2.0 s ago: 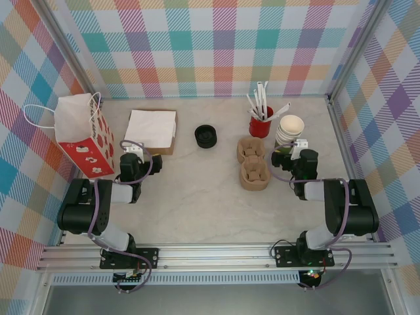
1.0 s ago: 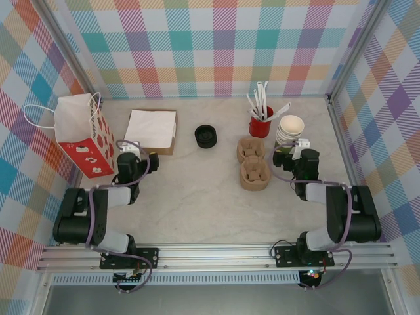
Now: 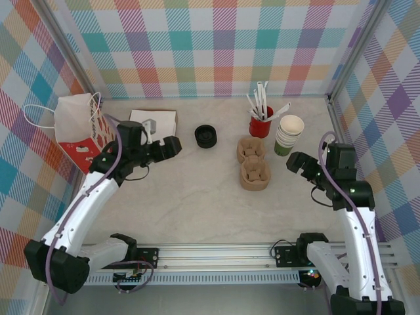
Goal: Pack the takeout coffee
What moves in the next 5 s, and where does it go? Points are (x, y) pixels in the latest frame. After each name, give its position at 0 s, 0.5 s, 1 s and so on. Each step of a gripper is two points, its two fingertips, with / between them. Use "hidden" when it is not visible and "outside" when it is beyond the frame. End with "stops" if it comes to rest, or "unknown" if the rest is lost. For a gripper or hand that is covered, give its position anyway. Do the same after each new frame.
green paper cup: (289, 129) (289, 129) (290, 128) (291, 126) (292, 124) (290, 115) (250, 143) (220, 166) (215, 171) (211, 173) (211, 173)
robot's left gripper: (161, 151)/(179, 145) (176, 159)/(193, 152) (174, 161)/(192, 154) (174, 162)/(192, 154) (174, 162)/(192, 155) (170, 163)/(189, 156) (166, 161)/(186, 152) (165, 162)/(183, 153) (164, 161)/(183, 153) (172, 145)/(189, 137) (180, 137)/(196, 132)
robot's right gripper: (292, 160)/(315, 171) (301, 131)/(315, 142) (303, 120)/(311, 126) (301, 127)/(304, 129) (305, 125)/(306, 125) (315, 112)/(316, 113) (259, 141)/(260, 141) (225, 164)/(226, 163) (219, 169)/(226, 168) (230, 158)/(245, 158) (242, 169)/(264, 172)

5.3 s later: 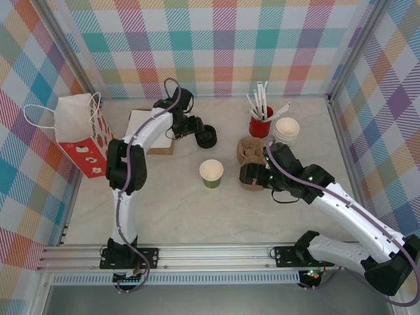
black plastic lid: (205, 134) (205, 134) (206, 133) (205, 130) (205, 131) (205, 132) (205, 133) (210, 137) (217, 144) (223, 147) (219, 147)
robot's left gripper: (186, 135)/(199, 131) (191, 136)/(199, 134) (195, 135)/(197, 134) (195, 134)/(197, 134) (194, 129)/(195, 128) (198, 137)/(198, 137) (200, 139)/(200, 139) (203, 142)/(204, 142) (197, 148)/(207, 142) (198, 147)/(206, 131) (207, 144)/(210, 129)
robot's right gripper: (243, 174)/(265, 177) (242, 174)/(265, 178) (242, 174)/(265, 178) (243, 174)/(267, 178) (234, 165)/(253, 168) (214, 143)/(228, 144) (204, 137)/(216, 137) (208, 139)/(213, 138) (219, 145)/(224, 144) (223, 148)/(228, 145) (216, 148)/(220, 145)

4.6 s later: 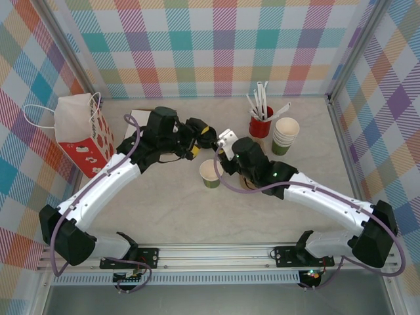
robot's left gripper: (201, 146)/(207, 130) (208, 144)/(212, 130) (213, 140)/(214, 136) (216, 136)/(217, 135) (221, 141)/(222, 141) (223, 145)/(224, 145) stops
robot's right gripper: (221, 150)/(225, 147) (216, 148)/(220, 144) (215, 150)/(220, 145) (224, 167)/(243, 151) (232, 171)/(245, 148) (222, 162)/(232, 135) (221, 160)/(227, 136) (221, 160)/(226, 138) (219, 161)/(224, 139) (218, 160)/(222, 137) (218, 158)/(222, 138)

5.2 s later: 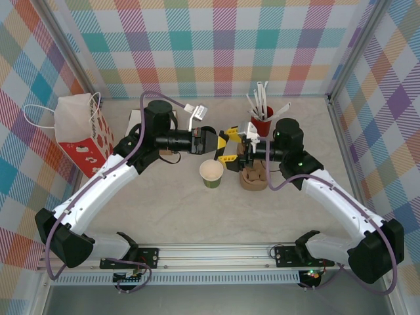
black plastic lid: (221, 145) (224, 148) (218, 159) (214, 164) (212, 167) (212, 169) stops
robot's left gripper: (224, 144)/(225, 144) (206, 142)/(217, 143) (151, 152)/(171, 150) (134, 163)/(157, 161) (132, 164)/(156, 161) (133, 165)/(157, 161) (133, 165)/(157, 161) (134, 165)/(157, 162) (153, 170)/(173, 166) (186, 177)/(199, 172) (191, 176)/(203, 171)
robot's right gripper: (219, 158)/(222, 138) (223, 159)/(228, 142) (213, 167)/(222, 152) (214, 171)/(221, 156) (212, 174)/(218, 158) (211, 176)/(217, 159) (210, 178)/(216, 161) (207, 179)/(214, 160) (211, 168)/(223, 148) (216, 165)/(231, 159) (212, 163)/(226, 160)

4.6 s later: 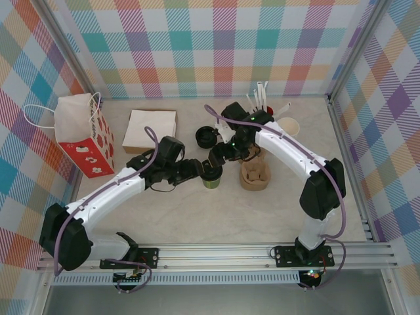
robot's left gripper: (188, 176)/(201, 171) (192, 177)/(203, 172) (194, 176)/(205, 171) (194, 176)/(205, 171) (198, 176)/(206, 172) (196, 176)/(206, 170) (178, 169)/(192, 160) (169, 171)/(183, 161) (178, 172)/(191, 163) (189, 177)/(202, 169) (190, 177)/(202, 170)
robot's right gripper: (214, 164)/(229, 159) (213, 164)/(226, 161) (216, 166)/(226, 164) (217, 168)/(225, 166) (217, 169)/(225, 168) (217, 165)/(228, 164) (215, 166)/(228, 167) (204, 161)/(216, 163) (207, 158)/(219, 158) (211, 162)/(221, 163) (213, 166)/(222, 166)

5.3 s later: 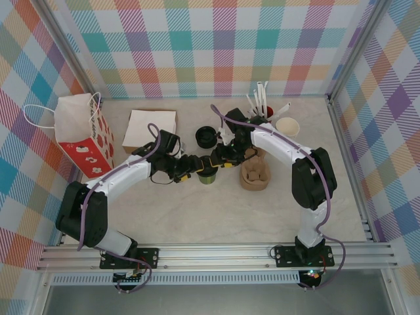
green paper cup: (207, 171) (207, 171) (207, 170) (207, 170) (207, 170) (208, 169) (213, 166) (219, 163) (236, 162) (286, 167) (286, 167)
black plastic lid: (207, 166) (207, 166) (207, 166) (206, 165) (206, 165) (207, 165) (213, 161) (219, 158) (236, 157) (288, 164) (288, 163)
robot's left gripper: (191, 176)/(202, 170) (193, 176)/(202, 171) (191, 174)/(202, 168) (174, 168)/(189, 160) (158, 178)/(175, 168) stops
robot's right gripper: (213, 167)/(221, 167) (214, 168)/(222, 168) (213, 164)/(224, 164) (208, 161)/(229, 156) (198, 170)/(218, 158) (198, 173)/(217, 160) (198, 174)/(215, 161) (200, 174)/(215, 162) (229, 161)/(249, 152) (279, 170)/(301, 169) (276, 167)/(296, 167)

